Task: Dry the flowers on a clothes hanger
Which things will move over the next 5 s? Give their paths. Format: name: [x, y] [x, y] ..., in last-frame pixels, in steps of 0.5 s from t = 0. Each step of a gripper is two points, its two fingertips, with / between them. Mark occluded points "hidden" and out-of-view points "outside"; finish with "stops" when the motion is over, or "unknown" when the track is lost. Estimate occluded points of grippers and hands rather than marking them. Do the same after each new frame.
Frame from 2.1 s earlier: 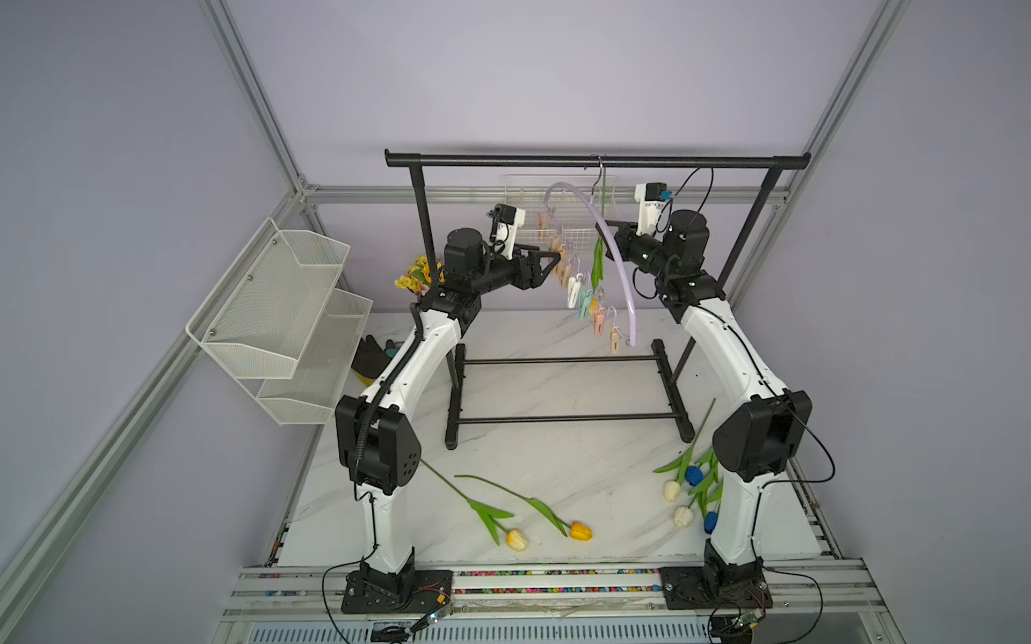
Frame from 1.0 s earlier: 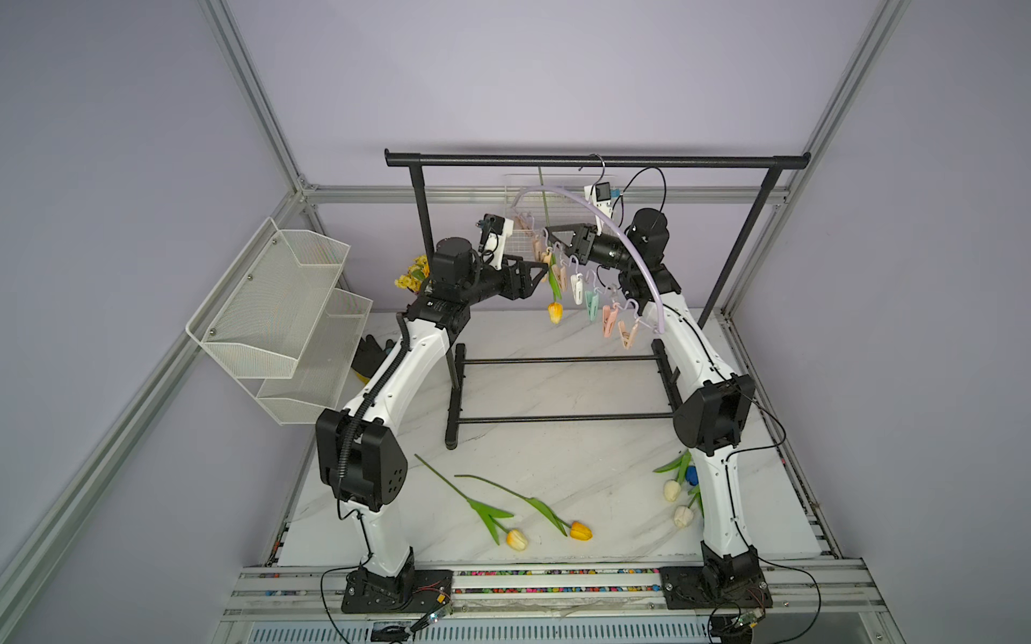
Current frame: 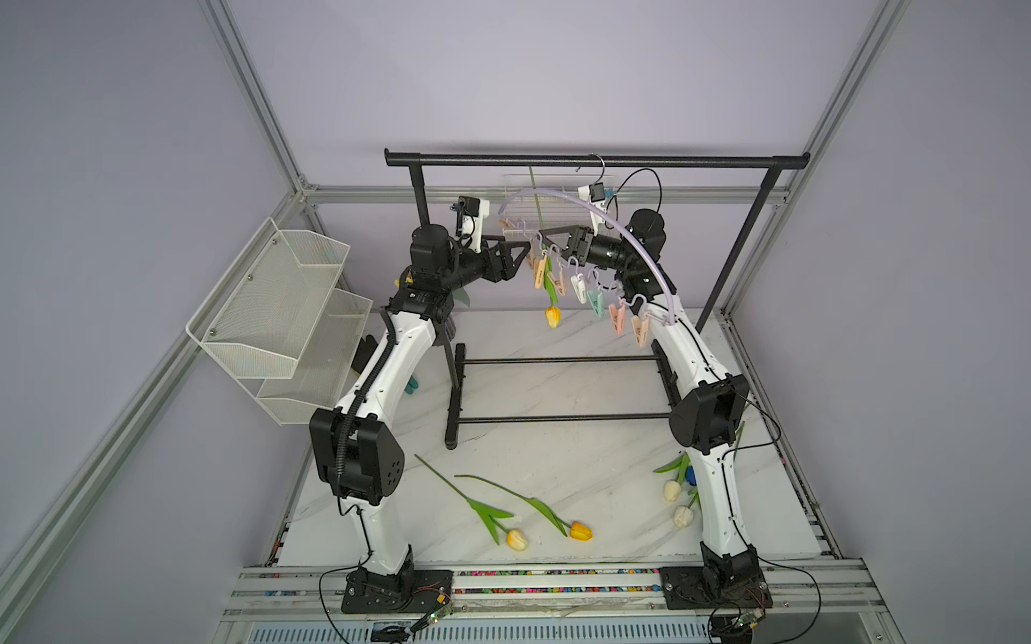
yellow tulip: [546, 264] [546, 262] [546, 262] [546, 262] [545, 270] [543, 290] [541, 309] [537, 320] stops
robot's left gripper: [505, 239]/[529, 245] [517, 250]/[537, 254] [525, 244]/[539, 247] [525, 248]/[538, 251] [529, 246]/[536, 247] [532, 245]/[538, 246] stops
robot's right gripper: [537, 234]/[537, 234] [537, 233]/[538, 233] [537, 233]/[538, 233] [537, 233]/[538, 233] [540, 240]/[540, 240] [558, 258]/[559, 259] [548, 282]/[549, 282] [530, 287]/[531, 288] stops

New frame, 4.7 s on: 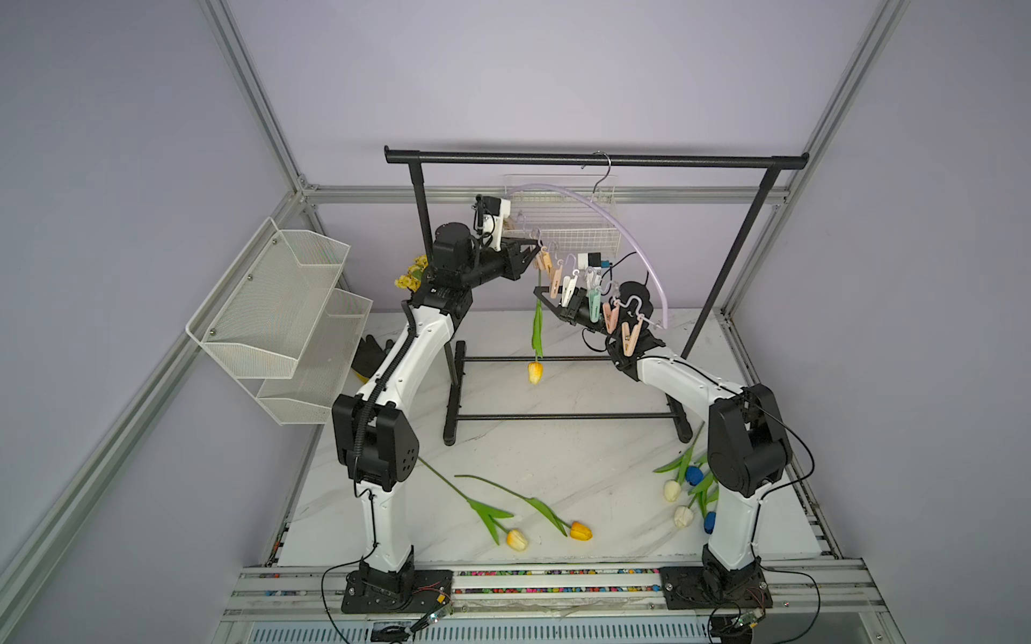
purple clothes hanger with pegs: [590, 254] [591, 254] [591, 254] [598, 256] [610, 261] [606, 267] [592, 269] [592, 267] [598, 267] stops
yellow tulip: [538, 322] [536, 322] [536, 322] [532, 324] [553, 296] [580, 295] [575, 302] [583, 296] [594, 293] [592, 290] [580, 292]
robot's left gripper: [536, 242]/[541, 243] [536, 240]/[541, 241] [531, 249]/[546, 252] [522, 249]/[546, 254] [507, 268]/[534, 275] [500, 331]/[530, 335] [498, 432]/[527, 425] [501, 483]/[522, 475] [500, 492]/[516, 487] [504, 489]/[510, 487] [516, 480]/[517, 479]
robot's right gripper: [535, 290]/[535, 290] [534, 289]/[534, 290] [533, 290]/[534, 290] [533, 294]/[535, 295] [544, 311]/[550, 313] [555, 329]/[564, 328] [561, 356]/[573, 359] [569, 357]/[583, 362] [572, 354]/[587, 359] stops

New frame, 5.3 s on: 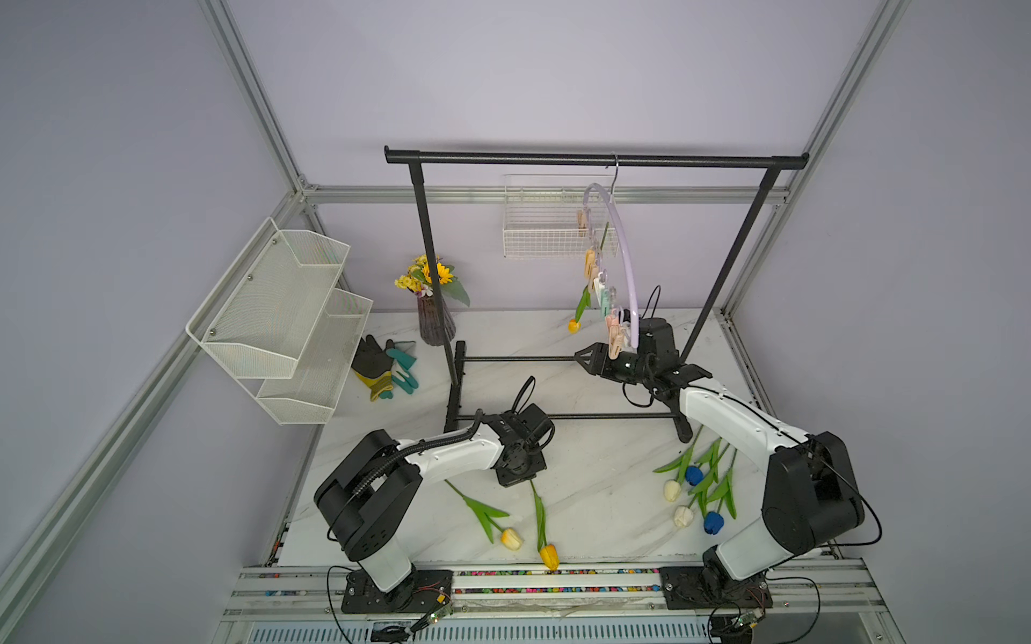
yellow tulip: [586, 288] [565, 295] [577, 291] [557, 293] [569, 296] [564, 294] [574, 289] [571, 294] [584, 292] [574, 290] [563, 293]
orange-yellow tulip: [536, 507] [543, 449] [553, 415] [561, 414] [564, 414] [565, 416] [577, 405] [602, 338] [586, 302] [573, 290] [561, 296]
robot's left gripper: [528, 474]/[529, 474] [539, 412]/[541, 412] [557, 382]/[558, 383] [567, 383]/[568, 384] [569, 383]/[570, 384] [561, 376]/[573, 383] [535, 321]/[560, 332] [535, 279]/[559, 286] [539, 264]/[560, 270] stops
robot's right gripper: [576, 355]/[592, 360] [572, 364]/[583, 369] [566, 368]/[569, 370] [566, 366]/[566, 365] [565, 369]/[565, 368] [564, 370]/[564, 370] [578, 366]/[580, 366] [617, 304]/[619, 305] [597, 260]/[598, 260] [577, 250]/[579, 249] [564, 253]/[565, 253]

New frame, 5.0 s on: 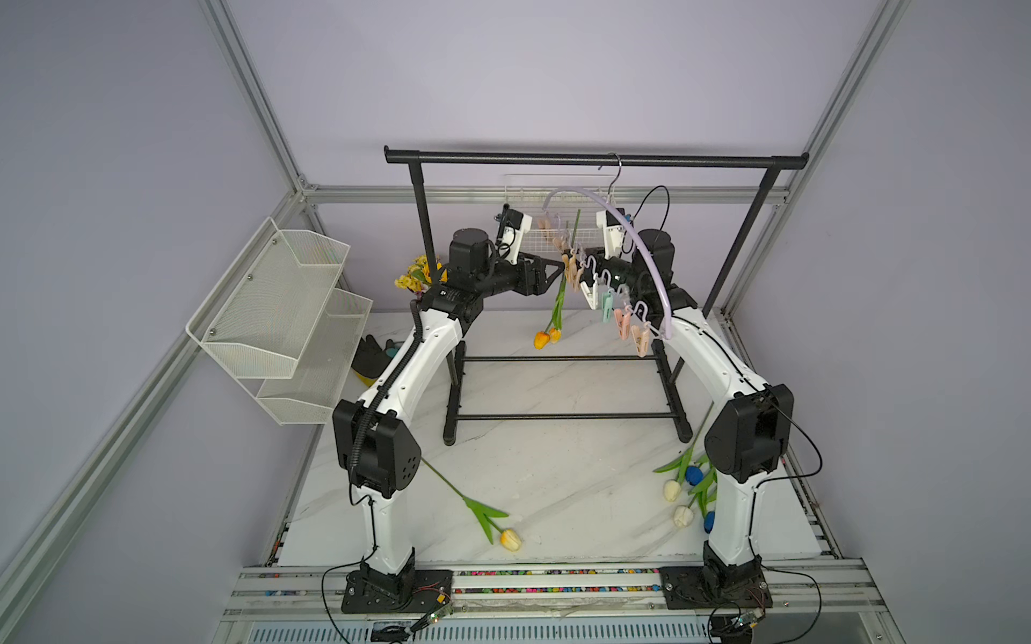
orange-yellow tulip: [561, 296] [559, 298] [558, 299] [559, 298] [559, 298] [558, 299] [559, 305] [561, 313] [556, 331] [546, 338] [541, 336]
robot's left gripper: [541, 259]/[564, 266] [544, 258]/[564, 263] [551, 258]/[569, 261] [557, 252]/[574, 256] [562, 260]/[577, 263] [562, 259]/[577, 262] [563, 258]/[574, 261] [565, 258]/[573, 260] [567, 257]/[576, 259] stops
robot's right gripper: [564, 253]/[565, 253] [561, 257]/[562, 257] [559, 256]/[560, 256] [559, 254]/[560, 254] [559, 255]/[560, 254] [559, 256]/[560, 255] [559, 256]/[560, 256] [562, 258]/[563, 258] [570, 293]/[571, 294] [559, 292]/[560, 292] [557, 289]/[558, 289]

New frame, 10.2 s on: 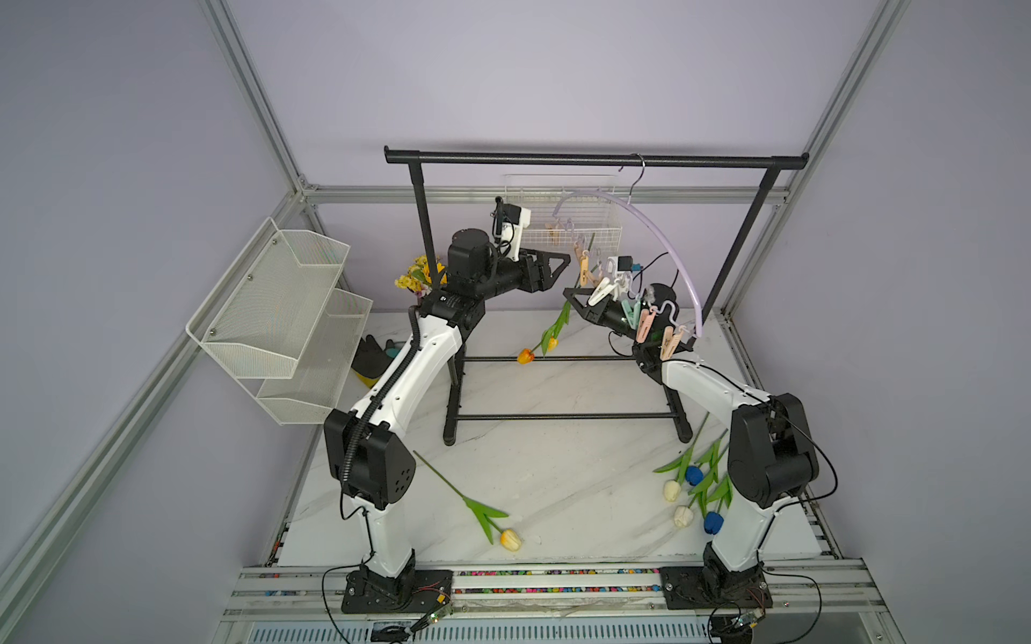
yellow tulip: [569, 303] [573, 300] [578, 297] [582, 294] [586, 294] [590, 295] stops
orange-yellow tulip: [561, 322] [572, 319] [584, 315] [593, 312] stops
pale yellow tulip: [475, 507] [475, 507] [475, 507] [475, 507] [475, 507] [475, 507] [470, 512] [466, 478] [496, 458] [526, 438] [556, 419]
robot's left gripper: [547, 254]/[569, 258] [526, 282]/[552, 286] [510, 311]/[538, 313] [498, 373]/[529, 371] [462, 452]/[497, 440] [448, 501]/[466, 492] [458, 496]/[460, 495] [451, 458]/[452, 457] [514, 413]/[515, 413] [553, 403]/[554, 403] [561, 400]/[562, 401]
robot's right gripper: [565, 291]/[569, 293] [570, 307]/[581, 309] [575, 330]/[590, 331] [583, 355]/[600, 354] [581, 372]/[596, 373] [580, 374]/[595, 375] [583, 375]/[599, 376] [578, 378]/[591, 379] [573, 376]/[577, 376] [563, 383]/[564, 380] [559, 391]/[559, 389]

